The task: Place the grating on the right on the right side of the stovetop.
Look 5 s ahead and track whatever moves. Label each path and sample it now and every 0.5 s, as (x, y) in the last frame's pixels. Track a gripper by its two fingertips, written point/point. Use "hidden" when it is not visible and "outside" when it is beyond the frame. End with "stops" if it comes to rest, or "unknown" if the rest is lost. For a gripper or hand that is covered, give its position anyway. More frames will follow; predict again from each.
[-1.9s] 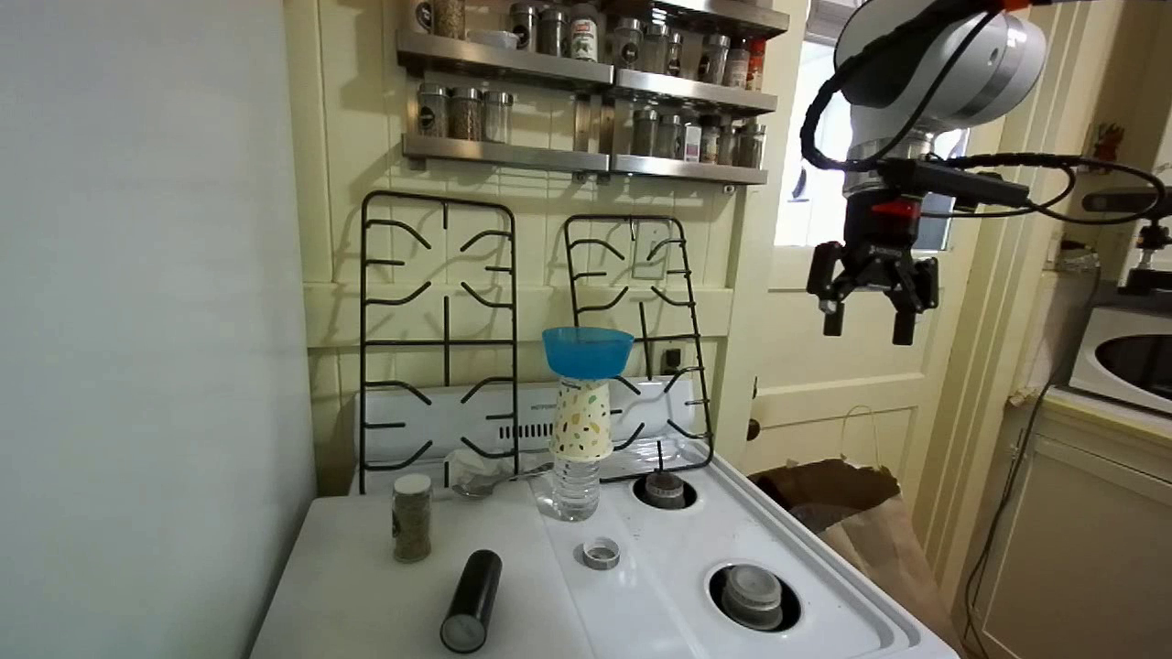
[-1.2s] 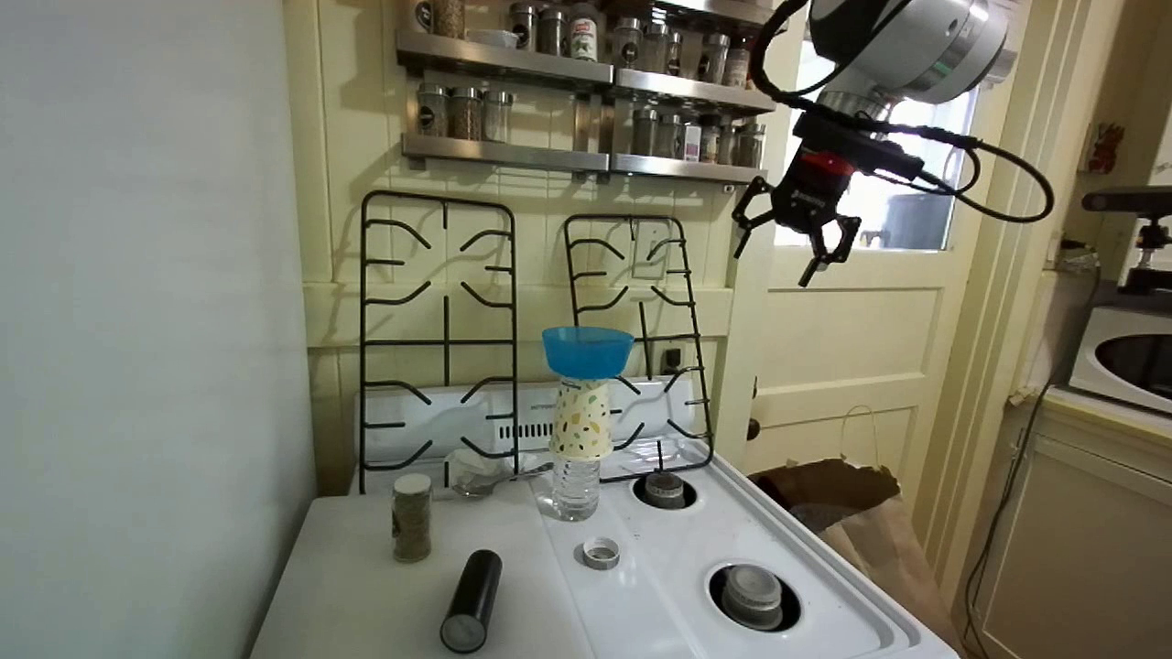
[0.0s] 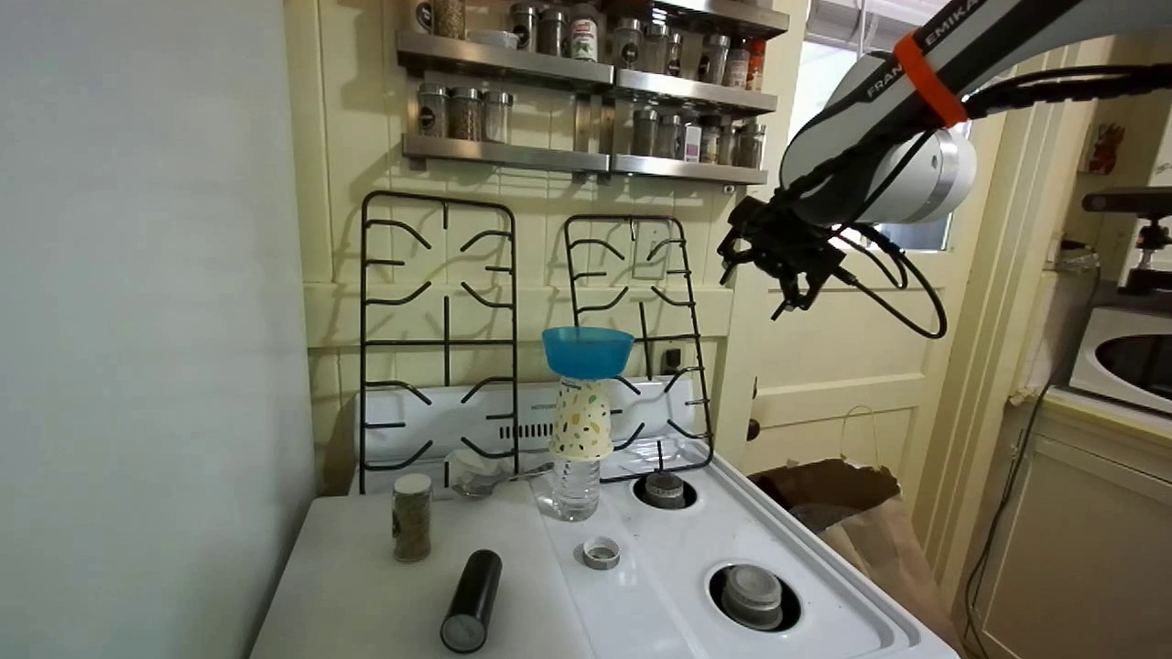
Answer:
black metal stove grate: (639, 342) (639, 342) (639, 342) (639, 342) (639, 342) (637, 342) (634, 340) (631, 339) (639, 337) (665, 328) (689, 336)
gripper: (772, 316)/(724, 285) (741, 344)/(692, 318) (712, 330)/(664, 308) (684, 348)/(637, 326) (670, 344)/(624, 323) (664, 353)/(623, 334) (649, 349)/(631, 341) (642, 348)/(629, 342) (652, 349)/(641, 342) (676, 337)/(664, 331) (704, 344)/(692, 338)

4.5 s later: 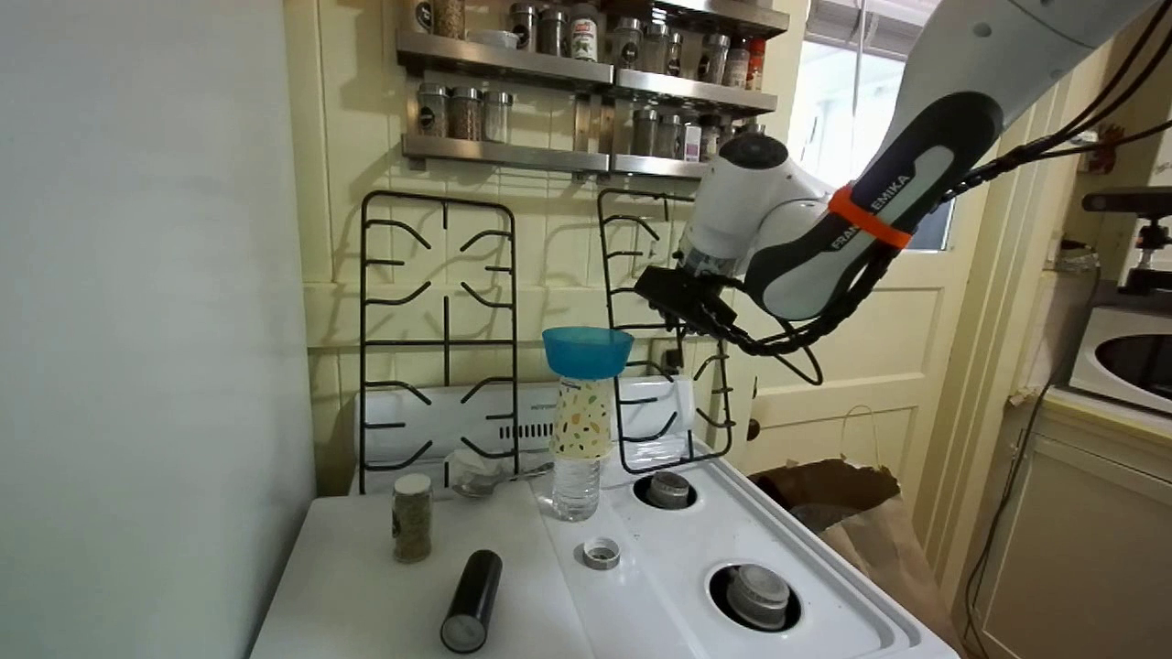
black metal stove grate: (667, 328) (691, 336) (736, 350) (783, 365) (822, 379) (803, 394) (785, 408) (789, 406) (801, 398) (813, 390) (811, 403)
gripper: (679, 336)/(667, 330) (706, 345)/(693, 339) (739, 364)/(725, 358) (793, 382)/(775, 378) (838, 376)/(819, 373) (808, 418)/(791, 412) (792, 426)/(775, 419) (777, 426)/(760, 418) (789, 408)/(775, 396) (813, 394)/(798, 383) (810, 406)/(792, 399)

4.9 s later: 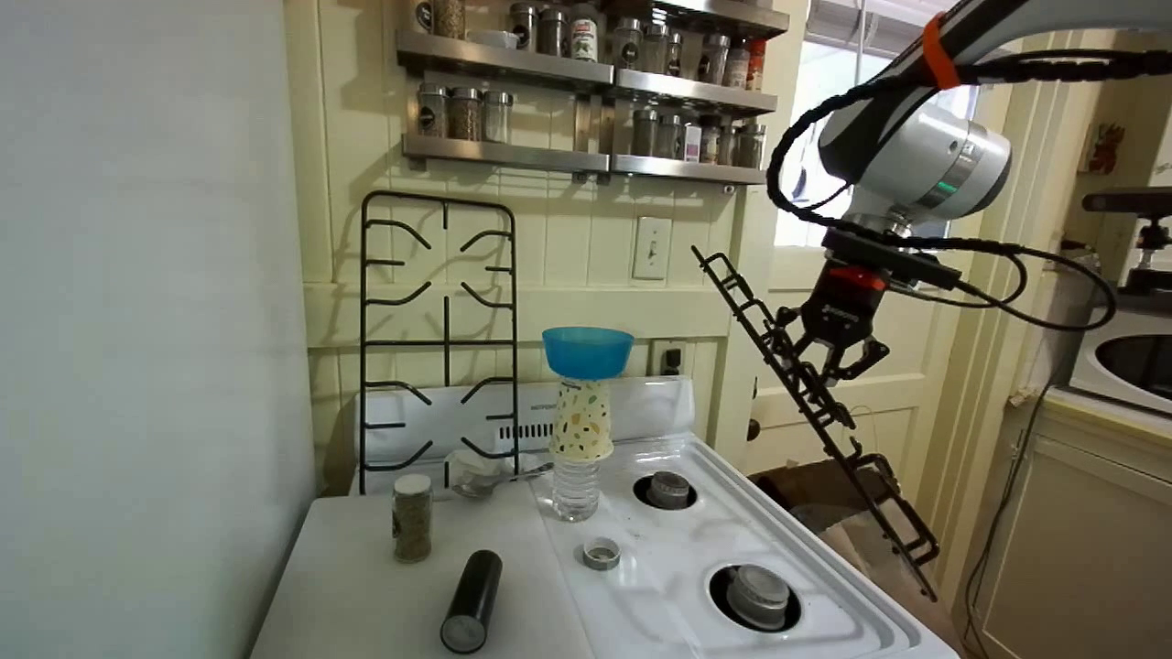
black metal stove grate: (809, 399) (823, 431) (841, 470) (833, 488) (825, 492) (812, 484) (792, 496) (773, 521) (765, 525) (757, 529) (752, 532)
gripper: (811, 404)/(793, 397) (827, 430)/(805, 427) (848, 461)/(827, 461) (830, 468)/(809, 469) (837, 480)/(816, 483) (825, 460)/(806, 463) (798, 475)/(781, 479) (782, 498)/(764, 502) (783, 509)/(766, 513) (780, 506)/(763, 510) (767, 513)/(750, 516)

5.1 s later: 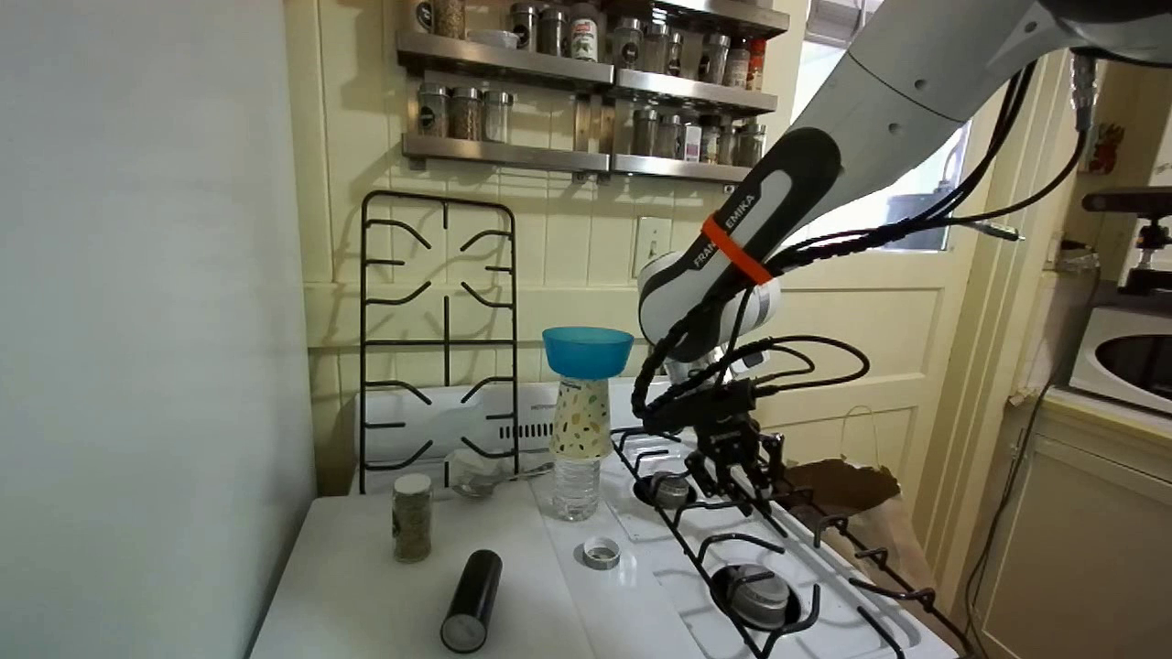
black metal stove grate: (751, 533) (752, 526) (745, 511) (740, 510) (733, 521) (728, 535) (729, 535) (731, 537) stops
gripper: (766, 513)/(750, 516) (762, 506)/(745, 507) (754, 487)/(738, 488) (744, 483)/(729, 484) (729, 491)/(714, 492) (716, 499)/(700, 499) (720, 507)/(704, 507) (723, 514)/(707, 515) (732, 513)/(698, 515) (749, 487)/(689, 493) (779, 456)/(715, 468)

